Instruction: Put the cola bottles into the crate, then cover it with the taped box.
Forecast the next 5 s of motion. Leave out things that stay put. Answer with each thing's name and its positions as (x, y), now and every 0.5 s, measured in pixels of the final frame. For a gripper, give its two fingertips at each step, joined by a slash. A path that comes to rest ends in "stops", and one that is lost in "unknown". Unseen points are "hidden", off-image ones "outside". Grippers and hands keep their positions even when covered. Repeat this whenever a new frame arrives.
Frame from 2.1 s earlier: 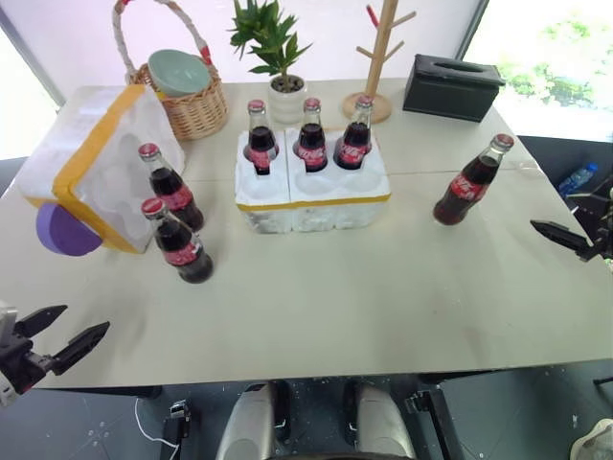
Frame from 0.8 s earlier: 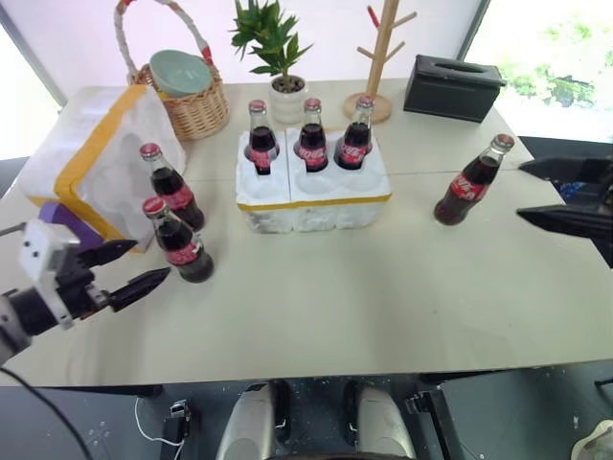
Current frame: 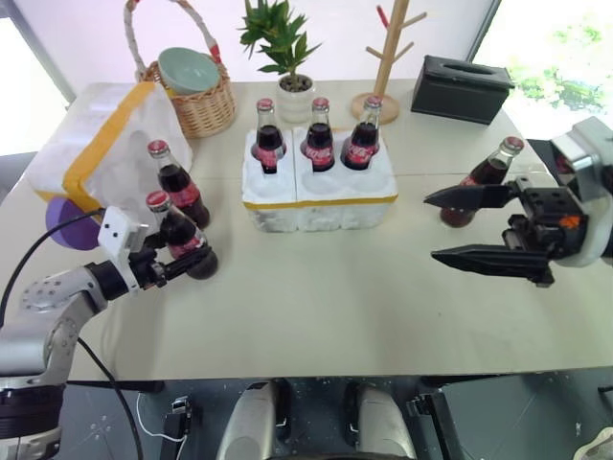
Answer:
glass cola bottle: (184, 239) (247, 182) (326, 137) (339, 159) (336, 168) stops
glass cola bottle: (180, 188) hidden (189, 184) (193, 183) (193, 183) (193, 183) (193, 184) (193, 185) (187, 79) (271, 147) (279, 168)
white foam box with yellow tape: (109, 163) (119, 158) (119, 158) (125, 156) (123, 157) (122, 157) (121, 157) (119, 156) (119, 156) (114, 156) (120, 156)
left gripper: (188, 229)/(212, 248) (262, 173)/(280, 204) (337, 139)/(349, 156) (343, 162)/(357, 181) (272, 165)/(296, 188) (186, 180)/(222, 194) (167, 183)/(203, 195) (190, 179)/(217, 191) (202, 74)/(228, 89) (281, 144)/(298, 164) (271, 151)/(294, 176)
right gripper: (423, 200)/(430, 254) (420, 196)/(420, 246) (416, 200)/(408, 247) (425, 191)/(408, 233) (419, 188)/(403, 230) (414, 184)/(398, 226) (410, 182)/(396, 224) (410, 180)/(395, 222) (412, 183)/(395, 224) (416, 190)/(397, 229) (430, 195)/(408, 231)

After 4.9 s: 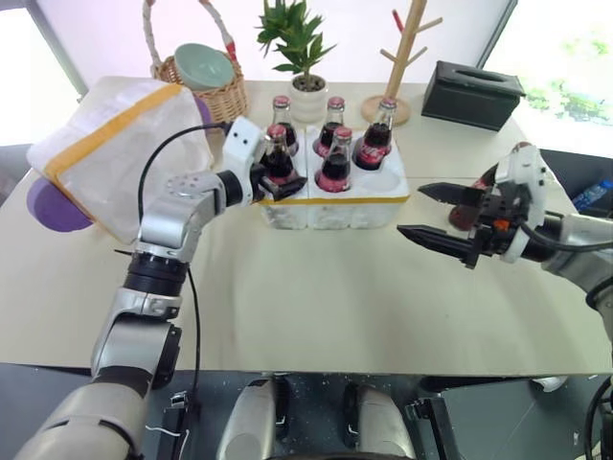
glass cola bottle: (335, 169) (335, 169) (331, 169) (327, 169) (324, 168) (321, 168) (319, 168) (317, 168) stops
glass cola bottle: (279, 167) (281, 171) (277, 171) (273, 171) (270, 171) (266, 171) (264, 171) (262, 171) (258, 172) stops
glass cola bottle: (488, 190) (489, 191) (485, 188) (481, 185) (465, 172) (416, 150) (376, 151) (361, 168) stops
white foam box with yellow tape: (120, 156) (120, 156) (114, 158) (109, 159) (105, 161) (100, 163) (97, 164) (95, 165) (93, 167) (94, 167) (99, 135)
left gripper: (284, 156)/(308, 179) (218, 129)/(239, 165) (244, 158)/(264, 194) (269, 187)/(290, 222) (278, 197)/(300, 232) (272, 191)/(295, 226) (265, 183)/(288, 219) (210, 176)/(239, 212) (87, 168)/(122, 207) outside (40, 174)/(57, 198)
right gripper: (417, 189)/(397, 227) (486, 219)/(454, 244) (488, 199)/(456, 218) (490, 179)/(457, 192) (473, 162)/(442, 174) (422, 145)/(391, 160) (379, 145)/(348, 169) (380, 138)/(351, 174) (426, 104)/(411, 150) (432, 102)/(422, 153) (445, 105)/(426, 151)

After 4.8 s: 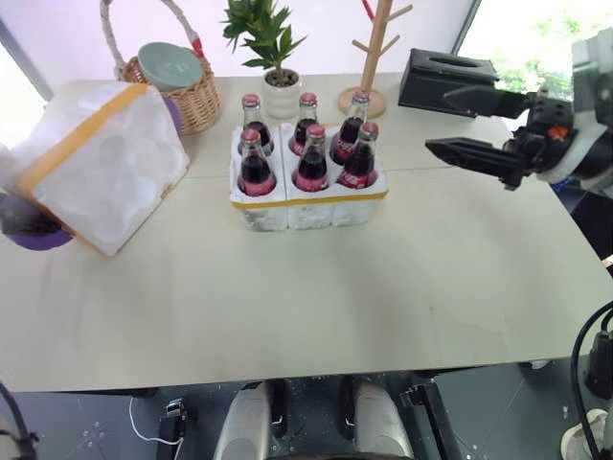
white foam box with yellow tape: (97, 165) (103, 89) (144, 21) (264, 64) (313, 83) (314, 86) (314, 90) (321, 87) (322, 85) (322, 83) (322, 74)
left gripper: (43, 202)/(61, 226) (35, 132)/(50, 156) (54, 57)/(65, 81) (156, 60)/(166, 84) (197, 63)/(207, 86) (197, 65)/(206, 88) (197, 77)/(206, 100) (206, 77)/(215, 100) (207, 67)/(216, 89) (205, 54)/(214, 77) (207, 46)/(216, 69)
right gripper: (443, 96)/(425, 144) (448, 120)/(428, 162) (455, 142)/(431, 178) (467, 143)/(440, 176) (470, 143)/(441, 174) (466, 142)/(437, 172) stops

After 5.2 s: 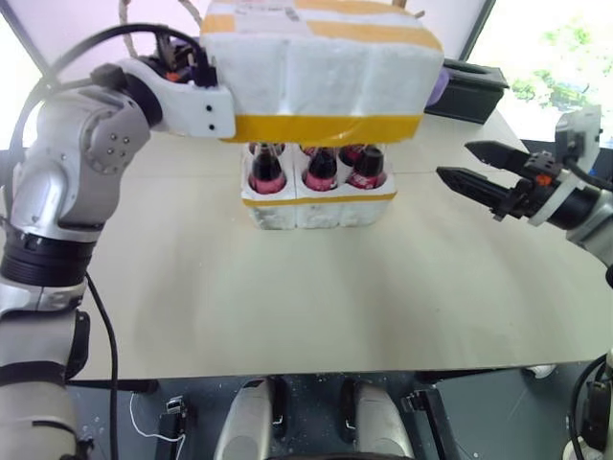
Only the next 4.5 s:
white foam box with yellow tape: (321, 69) (322, 90) (323, 110) (324, 126) (328, 124) (329, 125) (331, 126) (330, 126) (328, 132) (321, 134)
left gripper: (206, 44)/(216, 67) (211, 69)/(220, 91) (216, 94)/(224, 116) (219, 114)/(227, 135) (201, 97)/(215, 136) (191, 108)/(206, 158) (167, 36)/(205, 94) (347, 44)/(356, 55) (334, 74)/(355, 90) (209, 99)/(221, 128)
right gripper: (465, 145)/(437, 170) (464, 146)/(436, 172) (463, 148)/(435, 174) (462, 149)/(434, 175) (457, 152)/(430, 178) (454, 153)/(427, 179) (453, 161)/(427, 187) (445, 178)/(420, 208) (439, 181)/(414, 212) (444, 182)/(420, 213)

